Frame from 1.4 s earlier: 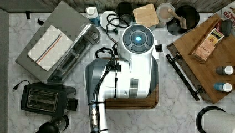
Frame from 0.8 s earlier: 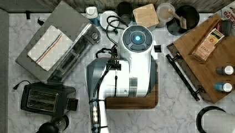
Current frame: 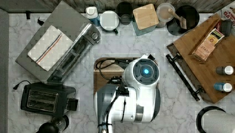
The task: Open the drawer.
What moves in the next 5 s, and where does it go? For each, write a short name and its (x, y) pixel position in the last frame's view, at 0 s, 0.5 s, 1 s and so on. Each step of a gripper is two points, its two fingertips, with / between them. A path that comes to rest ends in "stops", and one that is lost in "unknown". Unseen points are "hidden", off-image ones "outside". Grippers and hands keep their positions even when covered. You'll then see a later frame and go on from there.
gripper: (138, 80)/(120, 80) (150, 77)/(134, 84) (169, 74)/(154, 82) (177, 74)/(163, 84) (178, 73)/(167, 85) (187, 74)/(175, 85) (195, 70)/(181, 80) (193, 73)/(179, 82) (194, 72)/(180, 81) (189, 76)/(176, 83) (185, 76)/(173, 84)

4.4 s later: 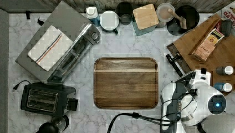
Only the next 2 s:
wooden drawer with black handle: (200, 65) (199, 66) (197, 68) (193, 71) (190, 73)
gripper: (190, 75)/(176, 83) (186, 76)/(173, 84) (183, 78)/(171, 87) (181, 79)/(169, 88) (170, 87)/(158, 95)

